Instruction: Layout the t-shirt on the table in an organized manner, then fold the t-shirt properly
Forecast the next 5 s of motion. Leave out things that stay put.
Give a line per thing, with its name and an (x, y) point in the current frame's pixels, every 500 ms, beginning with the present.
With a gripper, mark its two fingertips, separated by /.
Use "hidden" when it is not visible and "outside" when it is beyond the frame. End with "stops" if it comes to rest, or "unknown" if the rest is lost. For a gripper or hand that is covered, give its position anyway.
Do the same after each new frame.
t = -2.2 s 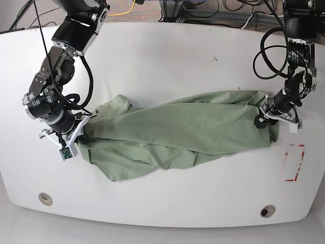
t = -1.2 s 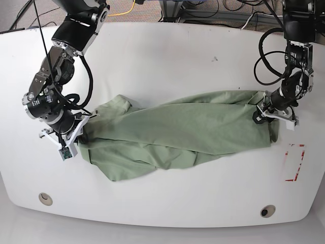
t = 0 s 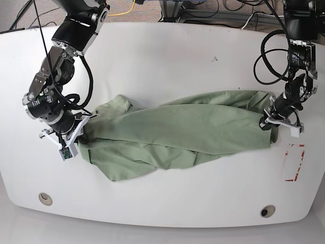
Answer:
green t-shirt: (174, 133) (182, 153) (190, 173) (191, 201) (188, 226) (187, 209) (171, 173) (162, 144) (158, 121) (160, 106) (160, 97)
robot's left gripper: (265, 133)/(265, 134) (278, 167)/(278, 167) (293, 221)/(292, 221) outside outside outside (283, 204)/(282, 204) (263, 135)/(263, 135) (273, 89)/(273, 89) (276, 65)/(276, 65) (276, 59)/(276, 59)
robot's right gripper: (85, 143)/(84, 143) (75, 156)/(74, 156) (50, 193)/(49, 194) (25, 236)/(24, 236) outside (22, 233)/(21, 233) (47, 163)/(46, 163) (62, 115)/(61, 115) (75, 83)/(74, 84) (78, 61)/(77, 62) (78, 50)/(78, 51)

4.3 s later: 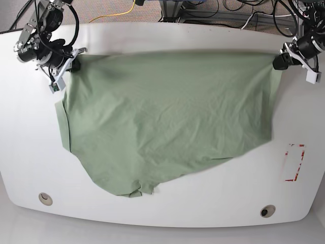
green t-shirt: (160, 111) (160, 99) (160, 96) (161, 97) (166, 122) (174, 150) (190, 189) (190, 216) (191, 228) (176, 193) (159, 153)
robot's left gripper: (277, 71)/(277, 71) (276, 61)/(275, 61) (277, 58)/(277, 58) (281, 62)/(281, 62) (294, 107)/(294, 107) (299, 190)/(299, 190) outside outside outside (302, 239)/(301, 239) (278, 159)/(277, 159)
robot's right gripper: (77, 69)/(76, 69) (78, 54)/(77, 54) (79, 49)/(78, 49) (79, 49)/(78, 49) (66, 85)/(65, 85) (50, 153)/(50, 153) (40, 200)/(39, 201) outside outside (36, 197)/(35, 197) (52, 134)/(51, 135)

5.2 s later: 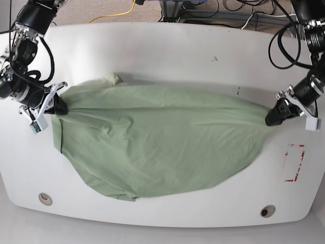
green t-shirt: (155, 137) (159, 123) (163, 110) (163, 115) (160, 123) stops
robot's left gripper: (272, 130)/(272, 130) (278, 84)/(278, 84) (285, 66)/(285, 66) (288, 98)/(288, 98) (285, 115)/(284, 115) (278, 119)/(278, 119) (271, 118)/(271, 118) (277, 121)/(268, 120) (289, 135)/(280, 133) (294, 139)/(285, 138) (294, 138)/(285, 136)
robot's right gripper: (63, 116)/(62, 116) (73, 81)/(72, 81) (86, 55)/(85, 55) (78, 74)/(77, 74) (77, 90)/(77, 90) (78, 101)/(77, 101) (83, 102)/(72, 102) (86, 99)/(66, 102) (95, 73)/(75, 77) (96, 78)/(78, 79) (112, 76)/(95, 78)

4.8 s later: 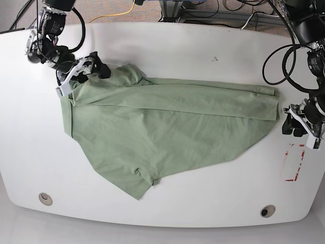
robot's left gripper: (294, 139)/(285, 137) (293, 136)/(284, 134) (293, 136)/(284, 134) (293, 136)/(284, 134) (292, 131)/(283, 129) (290, 126)/(281, 124) (282, 126)/(273, 122) (276, 125)/(266, 120) (276, 125)/(266, 120) (278, 118)/(269, 114) (276, 104)/(267, 101)
robot's right gripper: (107, 77)/(89, 80) (105, 72)/(100, 73) (108, 78)/(107, 78) (110, 103)/(110, 103) (113, 118)/(110, 118) (98, 125)/(88, 125) (74, 98)/(54, 105) (78, 94)/(54, 100) (80, 95)/(63, 98) (74, 97)/(71, 97) (74, 97)/(71, 97)

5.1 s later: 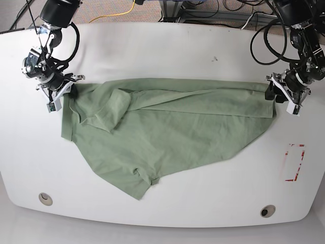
green t-shirt: (157, 127) (157, 127) (157, 127) (157, 127) (157, 127) (157, 127) (157, 123) (158, 107) (156, 90) (155, 83) (155, 82)
robot's left gripper: (276, 105)/(267, 102) (280, 102)/(271, 100) (276, 102)/(265, 99) (274, 105)/(262, 102) (276, 103)/(264, 100) (270, 104)/(259, 102) (261, 101)/(260, 101) (265, 81)/(264, 80) (267, 65)/(266, 64) (265, 57)/(264, 57) (276, 63)/(268, 58)
robot's right gripper: (74, 97)/(71, 97) (74, 97)/(72, 97) (74, 97)/(72, 97) (74, 97)/(72, 97) (74, 97)/(72, 97) (74, 97)/(72, 97) (77, 98)/(74, 98) (74, 79)/(72, 79) (68, 56)/(66, 56) (66, 49)/(64, 49) (66, 48)/(64, 49)

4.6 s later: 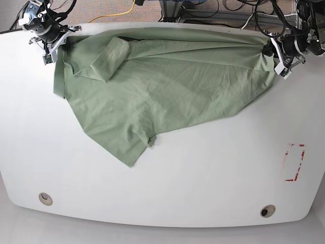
robot's left gripper: (265, 57)/(264, 56) (279, 66)/(270, 60) (295, 93)/(286, 88) (292, 102)/(283, 99) (272, 100)/(271, 100) (273, 97)/(265, 94) (271, 97)/(262, 94) (265, 99)/(256, 95) (261, 96)/(260, 95) (260, 95)/(260, 95) (270, 111)/(270, 111)
robot's right gripper: (66, 48)/(64, 49) (66, 48)/(64, 49) (66, 50)/(64, 50) (65, 52)/(63, 53) (65, 54)/(63, 54) (65, 55)/(63, 55) stops

